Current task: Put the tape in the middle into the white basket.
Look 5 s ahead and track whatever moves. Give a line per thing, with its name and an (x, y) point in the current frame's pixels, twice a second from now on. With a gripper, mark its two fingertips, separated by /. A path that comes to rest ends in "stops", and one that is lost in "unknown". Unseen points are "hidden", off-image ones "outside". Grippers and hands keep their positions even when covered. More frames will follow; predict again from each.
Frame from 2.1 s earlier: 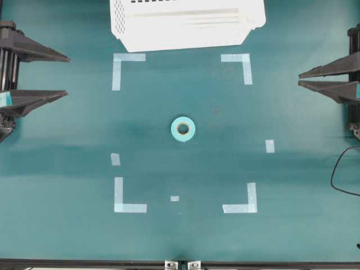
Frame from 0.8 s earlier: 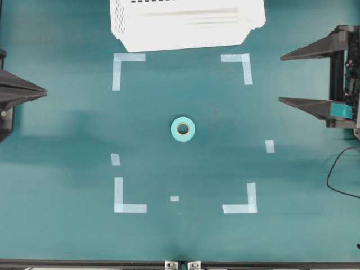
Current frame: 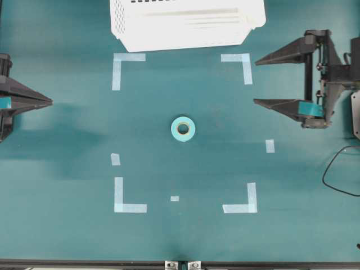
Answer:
robot's right gripper: (259, 105)/(259, 60) (234, 109)/(236, 66) (219, 115)/(221, 74) (210, 118)/(213, 79) (204, 126)/(206, 88) (196, 134)/(198, 96) (194, 138)/(196, 102) (190, 143)/(192, 108) (187, 144)/(189, 110) (184, 145)/(187, 111) (182, 145)/(185, 111)

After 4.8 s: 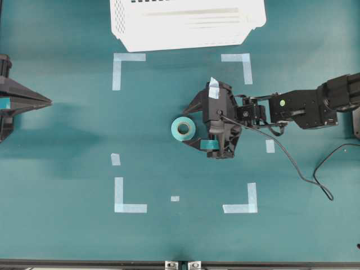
teal tape roll: (183, 129) (183, 129) (183, 129) (183, 129) (183, 127) (184, 125) (188, 117) (191, 109) (193, 103) (193, 86) (195, 54)
robot's right gripper: (184, 145)/(186, 110) (181, 145)/(183, 111) (178, 145)/(181, 111) (178, 144)/(181, 111) (179, 139)/(181, 117) (178, 136)/(181, 113) (182, 130)/(184, 105) (185, 121)/(187, 94) (186, 117)/(188, 88) (185, 106)/(188, 78) (187, 66)/(193, 39)

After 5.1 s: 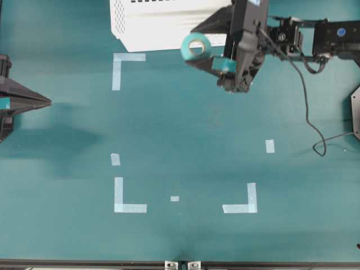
teal tape roll: (196, 47) (204, 16) (205, 6) hidden hidden (206, 25) stops
robot's right gripper: (188, 59)/(195, 31) (195, 21)/outside (196, 8)/outside (199, 0)/outside outside (196, 2)/outside (192, 49)/(203, 10) (195, 98)/(198, 55) (205, 112)/(206, 69) (231, 110)/(232, 67) (265, 111)/(265, 67)

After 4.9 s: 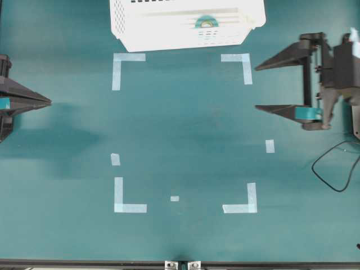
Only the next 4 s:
robot's right gripper: (259, 111)/(259, 66) (291, 112)/(290, 69) (305, 116)/(304, 75) (307, 120)/(306, 79) (310, 122)/(310, 83) (313, 122)/(312, 83) stops

